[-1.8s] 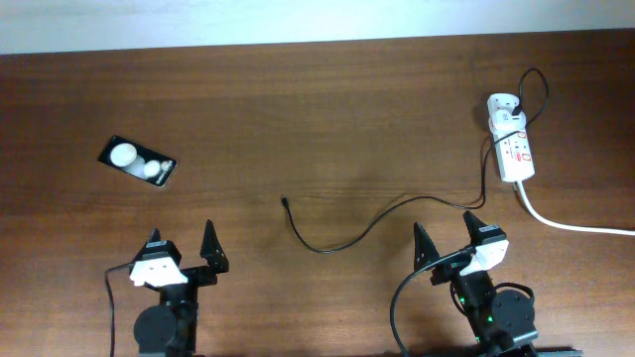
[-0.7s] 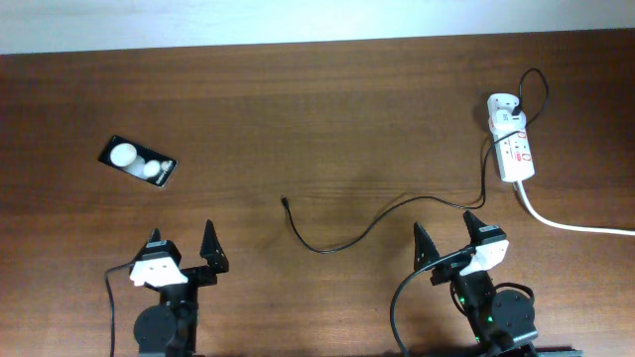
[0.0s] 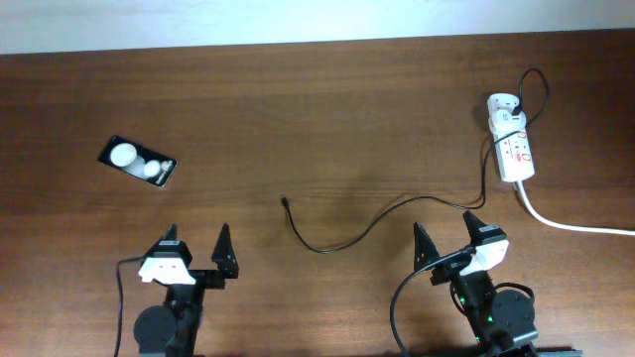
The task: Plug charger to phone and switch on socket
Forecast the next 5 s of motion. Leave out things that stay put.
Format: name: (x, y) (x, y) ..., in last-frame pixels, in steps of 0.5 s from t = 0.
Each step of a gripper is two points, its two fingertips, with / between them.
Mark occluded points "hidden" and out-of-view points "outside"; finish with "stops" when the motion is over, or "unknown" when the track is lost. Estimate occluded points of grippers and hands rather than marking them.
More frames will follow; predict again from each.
black smartphone: (138, 161) hidden hidden hidden hidden (138, 161) (138, 161) (140, 162) (144, 164) (164, 163) (191, 154)
robot's left gripper: (175, 227)/(224, 225) (151, 185)/(207, 178) (144, 162)/(200, 153) (131, 171)/(181, 145) (112, 167)/(147, 131) (125, 181)/(152, 146) (131, 182)/(156, 147) (132, 175)/(151, 149) (135, 178)/(154, 153) (153, 175)/(173, 151) (218, 159)/(238, 145)

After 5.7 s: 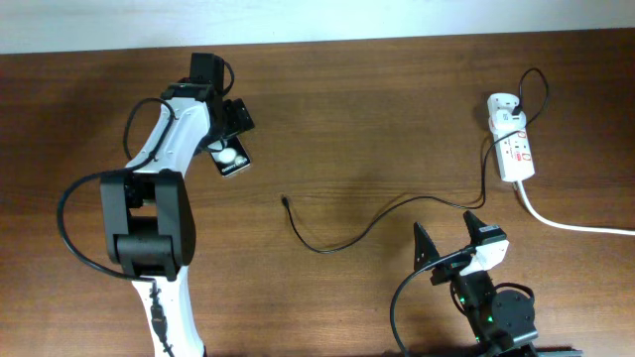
black smartphone: (220, 142) (219, 143) (218, 145) (223, 142) (232, 136) (260, 149) (292, 167) (345, 202) stops
robot's left gripper: (204, 144)/(242, 125) (200, 150)/(238, 132) (202, 154)/(236, 138) (204, 153)/(233, 139) (212, 151)/(240, 137) (278, 145)/(310, 136) (290, 182)/(320, 167) (315, 180)/(317, 179) (299, 186)/(346, 182) (325, 186)/(372, 187) (327, 200)/(371, 201)

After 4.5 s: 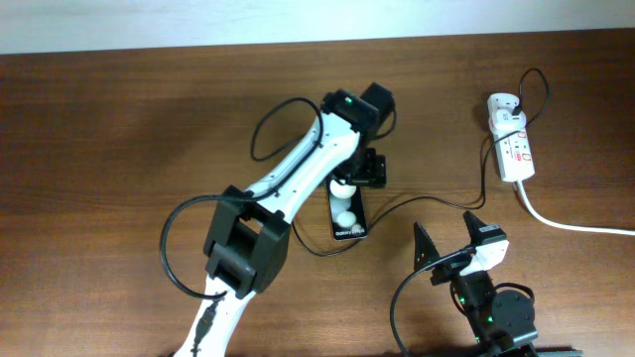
black smartphone: (345, 202) (345, 202) (345, 202) (344, 196) (341, 181) (327, 168) (319, 162) stops
robot's left gripper: (325, 186)/(372, 187) (327, 200)/(371, 201) (328, 207)/(364, 205) (330, 206)/(363, 204) (330, 194)/(364, 192) (304, 170)/(336, 155) (308, 169)/(339, 155) (308, 168)/(339, 153) stops
robot's right gripper: (418, 224)/(464, 213) (418, 224)/(464, 213) (418, 224)/(464, 213) (418, 224)/(464, 213) (418, 224)/(464, 213) (418, 224)/(464, 213) (403, 233)/(442, 217) (387, 252)/(404, 239) (390, 243)/(409, 233) (337, 192)/(368, 191) (327, 162)/(346, 167)

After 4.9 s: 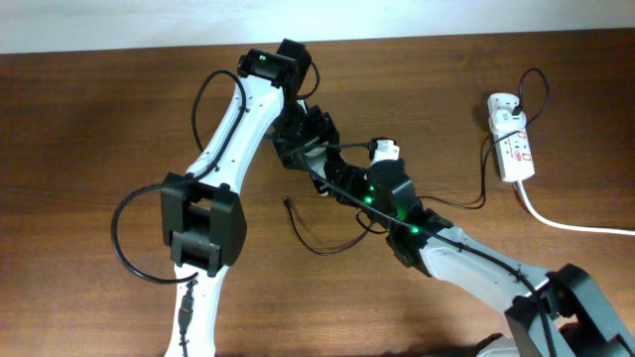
black smartphone: (319, 158) (317, 167) (370, 146) (364, 135) (346, 129) (314, 131) (308, 127) (307, 125) (288, 140) (295, 133) (284, 133)
robot's left gripper: (309, 168)/(339, 149) (306, 169)/(343, 145) (269, 144)/(315, 131) (317, 153)/(350, 160) (320, 153)/(345, 151) (313, 138)/(330, 129) (305, 130)/(311, 120) (303, 125)/(304, 124) (278, 135)/(278, 134) (287, 131)/(287, 131) (278, 134)/(278, 133)
robot's right gripper: (327, 165)/(348, 170) (334, 171)/(334, 171) (390, 151)/(390, 151) (415, 153)/(415, 153) (350, 139)/(350, 139) (340, 137)/(340, 137) (333, 135)/(333, 136) (329, 138)/(331, 143) (337, 151)/(346, 160) (363, 182)/(394, 181) (329, 225)/(368, 205)

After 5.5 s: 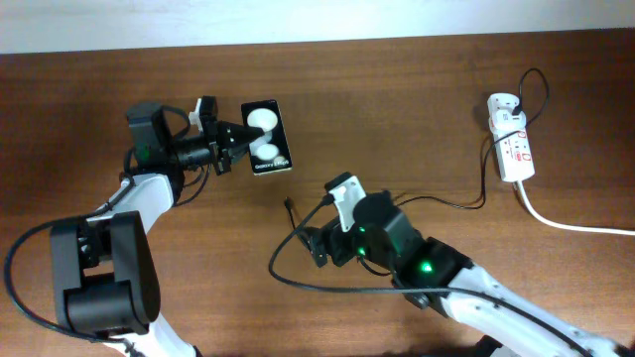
black smartphone: (266, 137) (265, 135) (255, 133) (260, 136) (273, 133) (275, 124) (273, 117) stops
robot's left gripper: (262, 134)/(262, 134) (261, 133)/(261, 132) (252, 130)/(251, 130) (256, 135)/(256, 135) (274, 134)/(275, 133) (271, 125)/(271, 124) (269, 115)/(269, 114) stops
robot's right gripper: (299, 230)/(336, 204) (291, 233)/(313, 217) (290, 227)/(299, 220) (302, 219)/(302, 219) (305, 221)/(305, 221) (313, 191)/(313, 191) (304, 188)/(304, 188) stops

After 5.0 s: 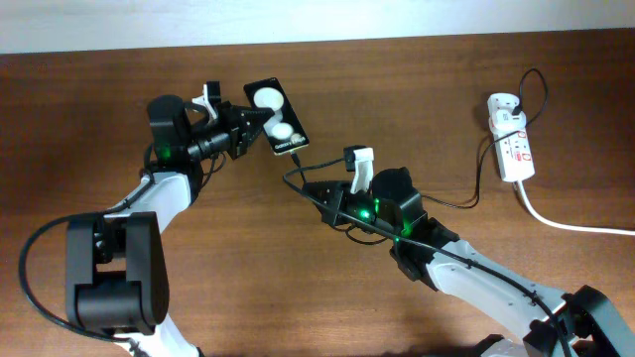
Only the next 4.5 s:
black smartphone: (276, 116) (280, 114) (284, 113) (289, 111) (292, 120) (295, 130) (281, 160) (271, 174) (268, 178) (268, 178)
robot's left gripper: (272, 114)/(272, 113) (271, 114)/(271, 113) (274, 112)/(274, 111) (287, 111)/(287, 110) (298, 122)/(298, 122) (292, 126)/(292, 126) (278, 162)/(278, 162) (251, 183)/(278, 167) (232, 174)/(269, 157) (231, 150)/(275, 145)
robot's right gripper: (306, 186)/(306, 186) (308, 182)/(308, 182) (309, 182)/(309, 182) (311, 185)/(311, 185) (311, 184)/(326, 184) (341, 204)/(376, 193) (346, 208)/(383, 198) (346, 209)/(383, 198) (478, 163)/(479, 164) (543, 152)/(543, 152)

